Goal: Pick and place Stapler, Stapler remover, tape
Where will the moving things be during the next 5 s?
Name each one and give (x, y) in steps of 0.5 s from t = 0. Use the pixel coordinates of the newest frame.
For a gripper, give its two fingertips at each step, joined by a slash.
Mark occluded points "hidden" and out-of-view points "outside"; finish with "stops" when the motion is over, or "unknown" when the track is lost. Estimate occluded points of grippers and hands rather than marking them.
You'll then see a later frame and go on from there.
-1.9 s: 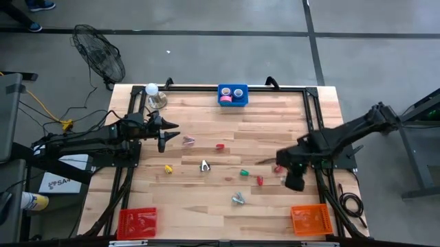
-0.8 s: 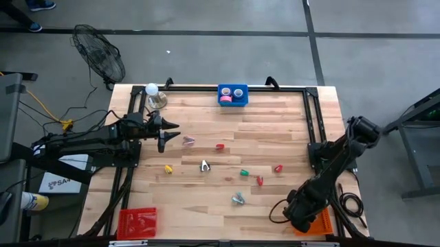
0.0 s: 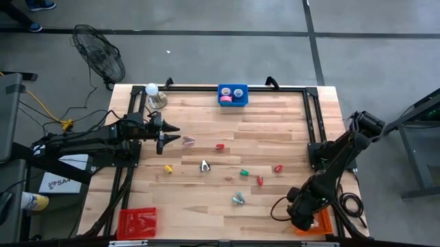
teal staple remover: (238, 199) (238, 199) (238, 199) (238, 199) (238, 199) (238, 199) (238, 199) (238, 197) (238, 195) (255, 189) hidden
robot's right gripper: (309, 220)/(313, 214) (284, 193)/(286, 186) (258, 185)/(259, 178) (251, 197)/(252, 189) (250, 201)/(251, 194) (244, 209)/(246, 198) (241, 204)/(244, 193) (238, 196)/(241, 186) (239, 192)/(240, 188) (256, 191)/(256, 187) (280, 199)/(281, 196)

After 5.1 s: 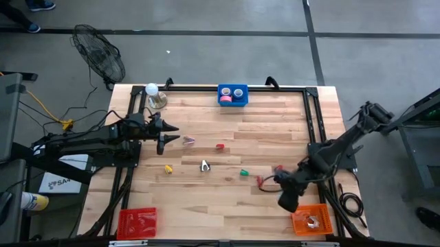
robot's left gripper: (179, 129)/(180, 136) (179, 129)/(180, 136) (179, 129)/(180, 136) (179, 129)/(180, 136) (179, 129)/(180, 136) (178, 129)/(179, 136) (179, 127)/(181, 136) (182, 130)/(184, 143) (183, 132)/(184, 145) (185, 133)/(186, 146) (187, 134)/(188, 147)
robot's right gripper: (285, 204)/(287, 201) (308, 216)/(310, 213) (308, 224)/(310, 221) (306, 223)/(309, 217) (313, 225)/(317, 219) (306, 201)/(310, 195) (284, 169)/(286, 162) (277, 155)/(280, 146) (272, 150)/(276, 137) (269, 148)/(272, 135) (269, 148)/(272, 136)

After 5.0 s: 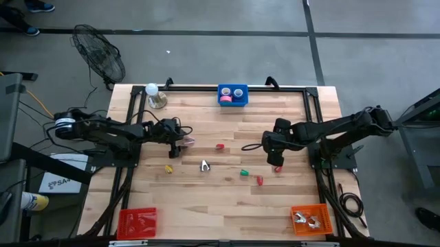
pink staple remover: (188, 141) (188, 141) (189, 141) (192, 138) (198, 134) (202, 132) stops
robot's left gripper: (187, 134)/(188, 147) (188, 135)/(189, 147) (188, 139)/(188, 145) (190, 138)/(190, 142) (198, 132)/(198, 136) (201, 129)/(201, 133) stops
robot's right gripper: (269, 148)/(272, 136) (269, 149)/(272, 136) (269, 149)/(272, 137) (256, 150)/(257, 137) (228, 142)/(229, 130) (212, 141)/(212, 128) (207, 136)/(208, 124) (206, 136)/(207, 124) (207, 134)/(207, 127) (207, 134)/(207, 128) (207, 134)/(207, 130)

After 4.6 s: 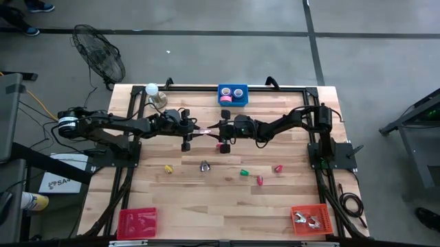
pink staple remover: (204, 131) (204, 132) (204, 132) (204, 132) (207, 132) (218, 133) (247, 148) (272, 165) hidden hidden (309, 215)
robot's right gripper: (207, 134)/(207, 129) (207, 134)/(207, 130) (207, 134)/(208, 130) (208, 134)/(208, 130) (210, 132)/(210, 128) (216, 131)/(216, 128) (247, 147)/(247, 144) (283, 180)/(284, 177) (308, 206)/(311, 204) (308, 218)/(311, 216) (311, 217)/(317, 213)

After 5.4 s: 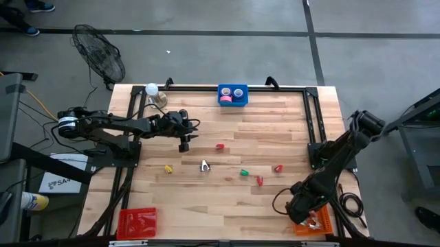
robot's left gripper: (198, 130)/(198, 136) (193, 130)/(194, 135) (194, 139)/(194, 145) (197, 142)/(195, 148) (200, 148)/(197, 156) (204, 147)/(199, 156) (205, 155)/(197, 162) (207, 155)/(199, 161) (208, 161)/(199, 167) (211, 164)/(203, 169) (209, 166)/(205, 169)
robot's right gripper: (309, 217)/(317, 211) (290, 188)/(296, 182) (269, 159)/(272, 151) (265, 155)/(268, 146) (267, 158)/(269, 149) (267, 160)/(269, 151) stops

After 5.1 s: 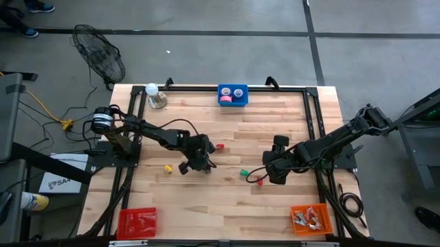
black and silver staple remover: (206, 167) (216, 162) (230, 141) (233, 134) (232, 130) stops
robot's left gripper: (209, 167)/(205, 169) (218, 159)/(216, 162) (230, 138)/(230, 142) (233, 131)/(233, 135) (233, 127)/(233, 131) stops
robot's right gripper: (269, 162)/(270, 153) (265, 162)/(266, 152) (250, 147)/(253, 138) (239, 140)/(241, 131) (235, 139)/(236, 129) (232, 136)/(234, 127) (233, 133)/(234, 126) stops

